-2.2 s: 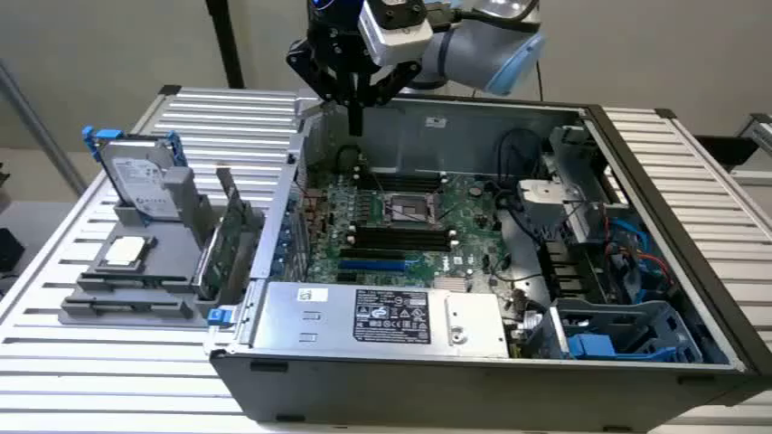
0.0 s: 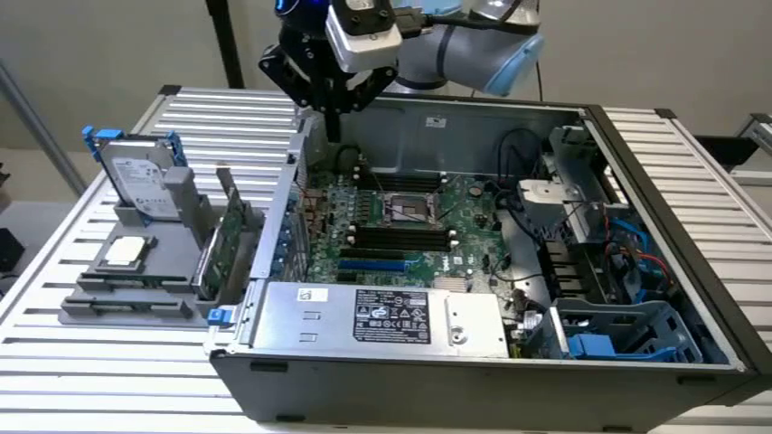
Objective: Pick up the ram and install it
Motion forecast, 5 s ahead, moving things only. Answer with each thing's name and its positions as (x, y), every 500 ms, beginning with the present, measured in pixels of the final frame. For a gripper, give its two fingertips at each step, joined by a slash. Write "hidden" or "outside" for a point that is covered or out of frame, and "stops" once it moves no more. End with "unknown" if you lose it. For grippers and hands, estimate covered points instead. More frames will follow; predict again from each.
gripper: (335, 137)/(335, 137) (313, 140)/(313, 140) (291, 144)/(291, 144) (269, 147)/(269, 147) (246, 151)/(246, 151) (224, 155)/(224, 155) (201, 159)/(201, 159) (178, 163)/(178, 163) (155, 168)/(155, 168) (132, 172)/(132, 172) (109, 177)/(109, 177)

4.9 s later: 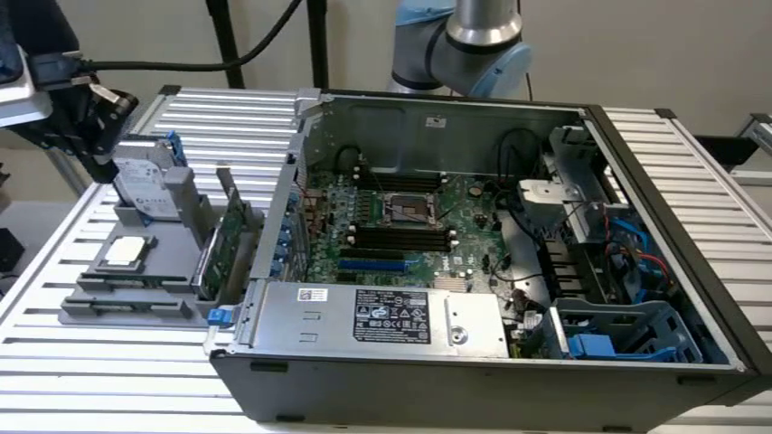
gripper: (113, 176)/(113, 176) (92, 181)/(92, 181) (83, 185)/(83, 185) (82, 188)/(82, 188) stops

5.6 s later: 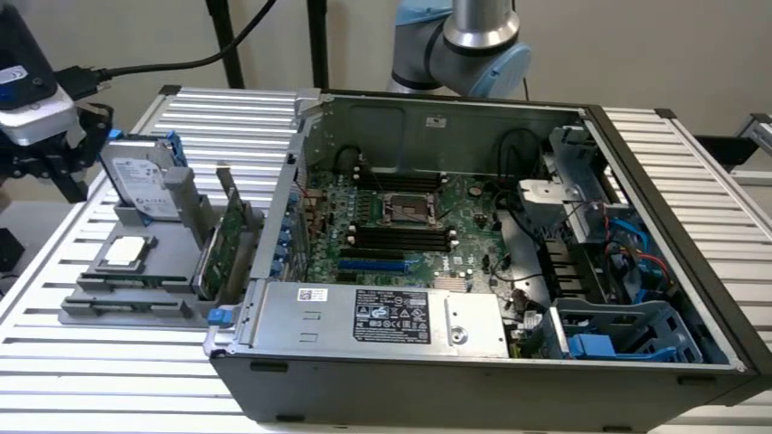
gripper: (80, 196)/(80, 196) (80, 198)/(80, 198) (80, 200)/(80, 200) (80, 203)/(80, 203) (81, 205)/(81, 205) (81, 208)/(81, 208) (82, 211)/(82, 211) (83, 213)/(83, 213) (84, 216)/(84, 216) (86, 220)/(86, 220) (88, 224)/(88, 224)

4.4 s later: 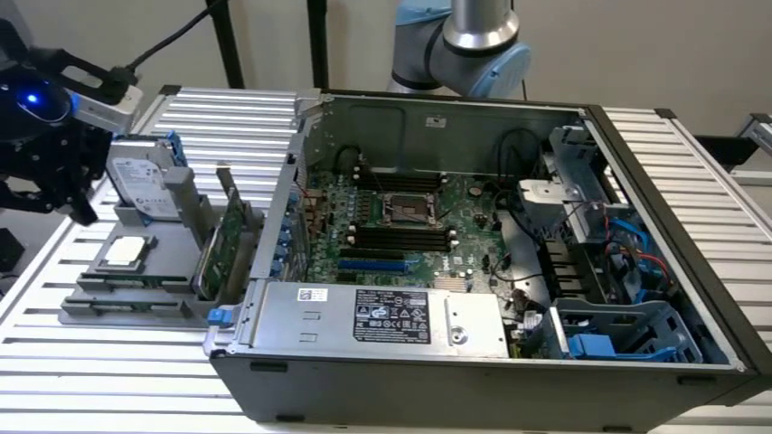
gripper: (86, 219)/(86, 219) (87, 223)/(87, 223) (89, 227)/(89, 227) (90, 230)/(90, 230) (92, 233)/(92, 233) (93, 235)/(93, 235) (93, 241)/(93, 241) (105, 213)/(72, 274) (109, 219)/(77, 279) (112, 224)/(81, 284) (115, 229)/(84, 289)

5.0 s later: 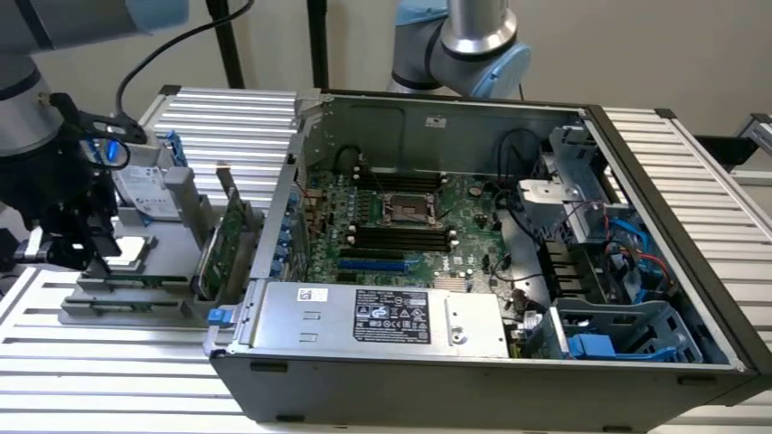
gripper: (115, 229)/(84, 289) (117, 234)/(88, 294) (120, 240)/(91, 300) (121, 248)/(93, 308) (122, 256)/(94, 317) (124, 263)/(97, 324) (127, 268)/(100, 329) (131, 271)/(105, 332) stops

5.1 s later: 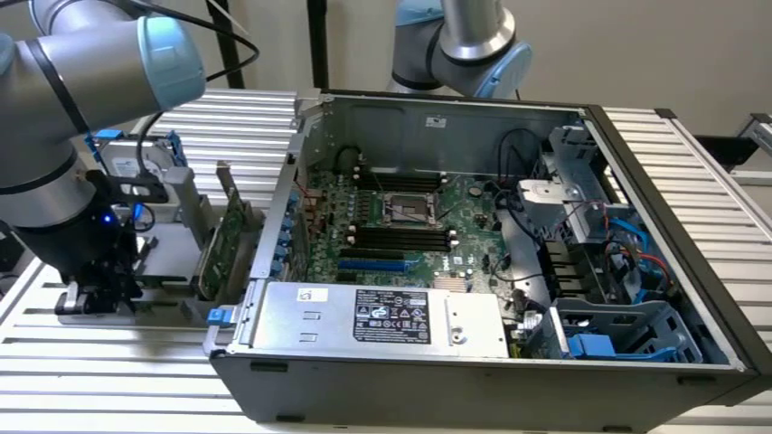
green RAM stick: (124, 306) (124, 306) (124, 306) (124, 306) (124, 306) (124, 306) (124, 306) (124, 306) (123, 304) (119, 299) (113, 292)
gripper: (136, 271)/(111, 331) (136, 271)/(110, 331) (136, 271)/(110, 332) (127, 305)/(127, 305) (127, 305)/(127, 305) (127, 305)/(127, 305) (127, 305)/(127, 305) (127, 305)/(127, 305) (126, 303)/(126, 303) (122, 298)/(122, 298) (117, 291)/(117, 291)

